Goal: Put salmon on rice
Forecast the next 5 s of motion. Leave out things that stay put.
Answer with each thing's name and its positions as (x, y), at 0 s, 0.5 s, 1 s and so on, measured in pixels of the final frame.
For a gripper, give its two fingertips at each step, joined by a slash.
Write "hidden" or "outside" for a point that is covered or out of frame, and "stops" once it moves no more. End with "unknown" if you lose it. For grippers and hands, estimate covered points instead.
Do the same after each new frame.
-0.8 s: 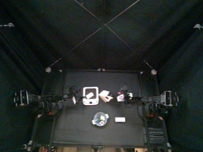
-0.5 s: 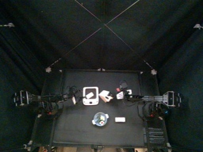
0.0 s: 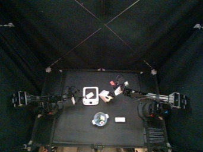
left gripper: (83, 97)/(81, 91) (81, 98)/(80, 91) (80, 98)/(78, 91) stops
right gripper: (111, 96)/(110, 89) (108, 96)/(106, 90) (104, 97)/(102, 91) (101, 97)/(99, 92) (100, 98)/(96, 94) (97, 99)/(94, 95) (95, 99)/(92, 95) (93, 99)/(91, 95) (93, 99)/(90, 95) stops

